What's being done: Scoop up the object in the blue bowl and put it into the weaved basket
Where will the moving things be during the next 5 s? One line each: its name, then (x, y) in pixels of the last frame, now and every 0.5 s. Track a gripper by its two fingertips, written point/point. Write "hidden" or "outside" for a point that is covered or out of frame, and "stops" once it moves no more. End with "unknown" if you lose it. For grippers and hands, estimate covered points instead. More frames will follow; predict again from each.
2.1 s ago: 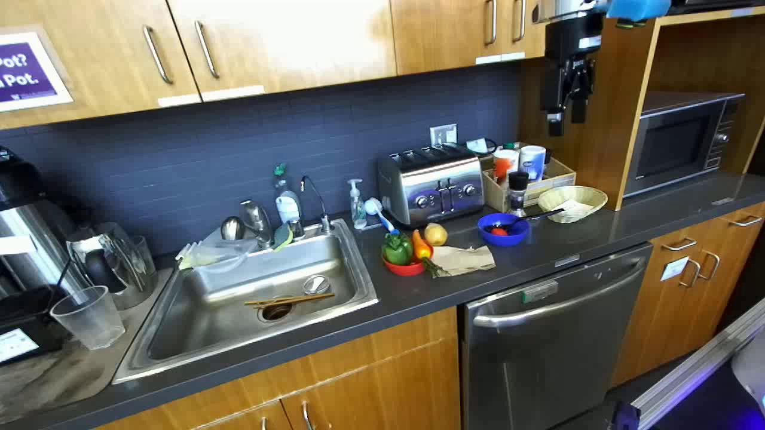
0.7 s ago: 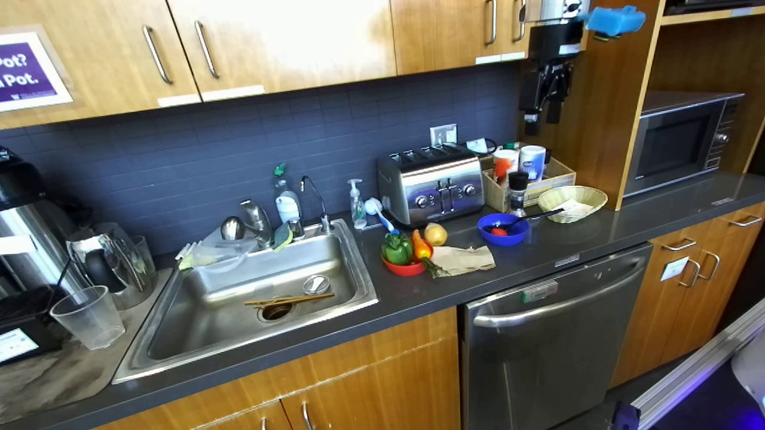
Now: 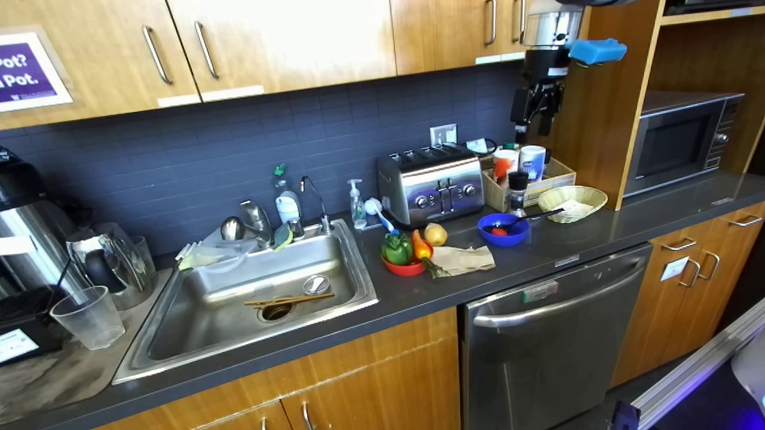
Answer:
gripper: (542, 137)/(521, 144) (545, 143)/(524, 150) (547, 156)/(524, 163) (560, 168)/(540, 179) (565, 170)/(556, 186) (552, 173)/(553, 190) (546, 185)/(551, 200) (543, 189)/(548, 204) (540, 189)/(545, 204) (532, 195)/(536, 210) (539, 198)/(541, 213)

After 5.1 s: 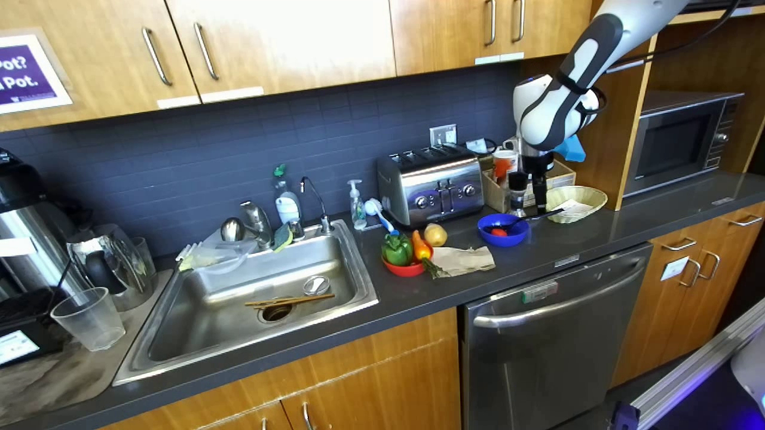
gripper: (541, 199)/(542, 214) (544, 206)/(546, 221) (544, 210)/(547, 225) (544, 211)/(547, 226) (542, 212)/(546, 227) (543, 219)/(545, 225) (544, 220)/(545, 224) (543, 219)/(544, 223) (546, 214)/(547, 219) stops

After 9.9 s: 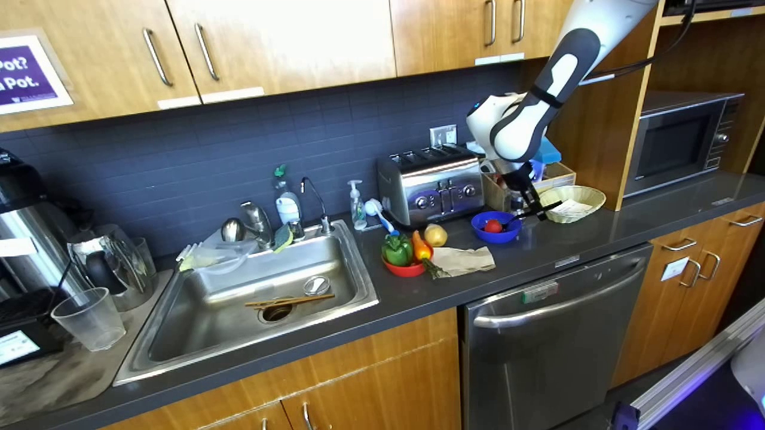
black spoon: (524, 216) (521, 211) (521, 205) (522, 198) (523, 198) (525, 197) (533, 191) (544, 190) (550, 190) (555, 190) (561, 191)
red toy strawberry: (493, 226) (490, 222) (491, 213) (491, 206) (491, 206) (493, 204) (501, 197) (512, 193) (518, 192) (523, 189) (530, 189)
gripper: (542, 214)/(544, 219) (539, 210)/(541, 214) (541, 204)/(542, 208) (542, 197)/(544, 201) (542, 199)/(544, 203) (544, 196)/(546, 200) (554, 192)/(555, 196) (566, 193)/(566, 197) (572, 194)/(572, 198) (575, 196)/(574, 199) (580, 197)/(578, 200)

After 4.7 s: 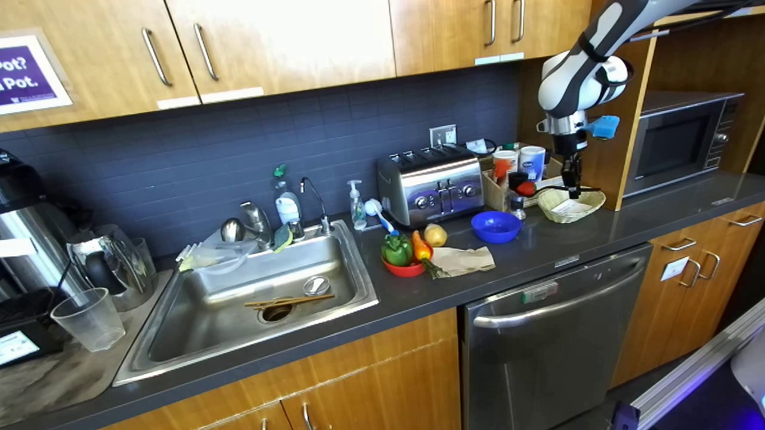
black spoon: (557, 190) (562, 191) (569, 192) (574, 194) (579, 196) (582, 197) (577, 197) (576, 198) stops
red toy strawberry: (526, 189) (531, 190) (540, 190) (546, 191) stops
microwave door: (673, 147) (673, 147) (673, 147) (673, 147) (673, 147) (682, 148) (704, 158) (708, 163) stops
gripper: (577, 196)/(575, 199) (582, 198)/(581, 201) (590, 200)/(588, 203) (599, 202)/(596, 205) (606, 205)/(602, 208) (605, 208)/(601, 209) (598, 210)/(594, 211) (597, 213)/(593, 213) (590, 215)/(586, 214) (589, 219)/(585, 218) (587, 221)/(583, 220)

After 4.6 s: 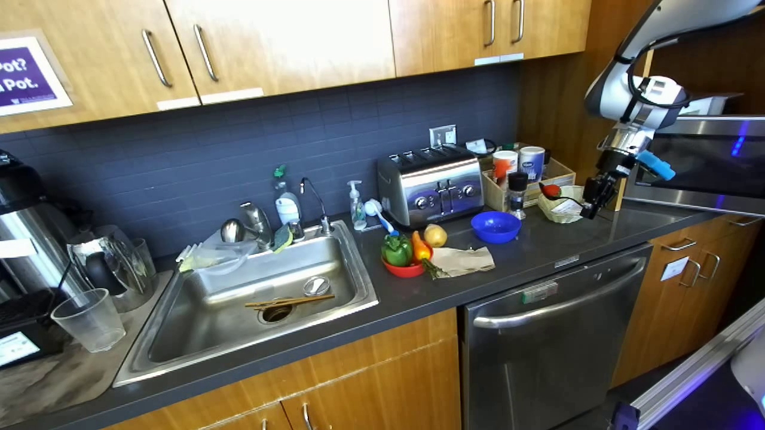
red toy strawberry: (551, 191) (552, 191) (553, 191) (553, 190) (553, 186) (551, 176) (563, 200) (566, 203) (567, 205) (572, 208) (574, 209)
microwave door: (709, 164) (709, 164) (709, 164) (705, 162) (685, 152) (674, 147) stops
gripper: (589, 219)/(585, 218) (586, 222)/(582, 220) (587, 223)/(583, 221) (586, 220)/(582, 217) (585, 217)/(582, 214) (577, 210)/(575, 207) (578, 208)/(577, 205) (577, 213)/(573, 211) (588, 216)/(582, 216) (598, 214)/(593, 215) (606, 204)/(601, 206)

